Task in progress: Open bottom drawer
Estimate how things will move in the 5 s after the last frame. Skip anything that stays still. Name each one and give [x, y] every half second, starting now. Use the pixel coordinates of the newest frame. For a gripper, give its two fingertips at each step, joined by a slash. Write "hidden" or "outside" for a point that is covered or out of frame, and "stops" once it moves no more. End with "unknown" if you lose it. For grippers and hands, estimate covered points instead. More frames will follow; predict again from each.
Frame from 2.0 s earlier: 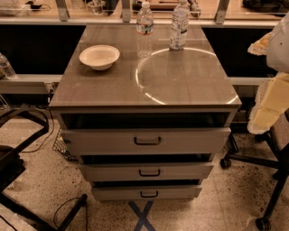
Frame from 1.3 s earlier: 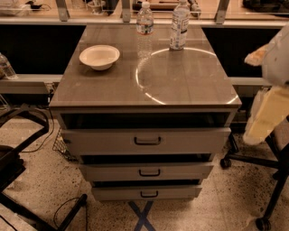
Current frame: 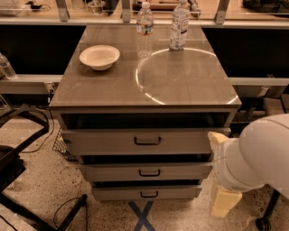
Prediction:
white gripper with yellow fingers: [209, 133]/[215, 215] [205, 136]/[211, 216] [195, 154]/[200, 227] [192, 175]/[198, 229] [192, 185]/[199, 229] [190, 185]/[198, 229] [184, 187]/[192, 229] [173, 191]/[183, 229] [165, 191]/[177, 229] [161, 190]/[170, 229] [156, 192]/[163, 229]

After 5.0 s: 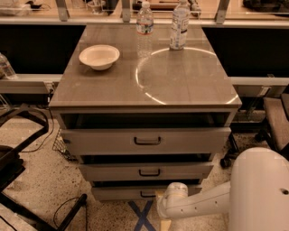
grey drawer with black handle: [147, 191] [147, 191] [147, 191] [147, 191] [147, 191] [147, 191] [147, 192] [147, 196] [147, 198] [147, 200] [148, 204]
white gripper with yellow fingers: [156, 192]/[163, 229] [150, 196]/[158, 229] [148, 196]/[155, 229] [148, 196]/[155, 229] [148, 196]/[155, 229] [149, 196]/[155, 229] [150, 198]/[154, 224] [149, 207]/[152, 213] [149, 210]/[151, 214] [150, 215]/[152, 218] [151, 224]/[153, 227]

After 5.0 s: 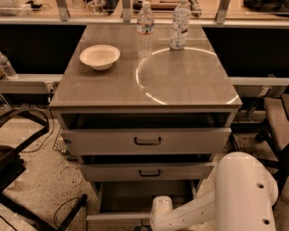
white gripper with yellow fingers: [151, 224]/[153, 227] [151, 223]/[153, 226] [152, 224]/[154, 227] [159, 227]/[160, 229] [170, 227]/[172, 229] [176, 214]/[177, 217] [182, 201]/[183, 204] [179, 197]/[181, 200] [176, 197]/[177, 199] [173, 203]/[175, 206] [174, 214]/[176, 216]

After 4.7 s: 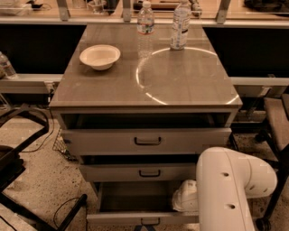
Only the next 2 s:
grey drawer with black handle: [148, 203] [148, 209] stops
white gripper with yellow fingers: [173, 207]/[175, 209] [175, 218]/[177, 220] [175, 222]/[178, 224] stops

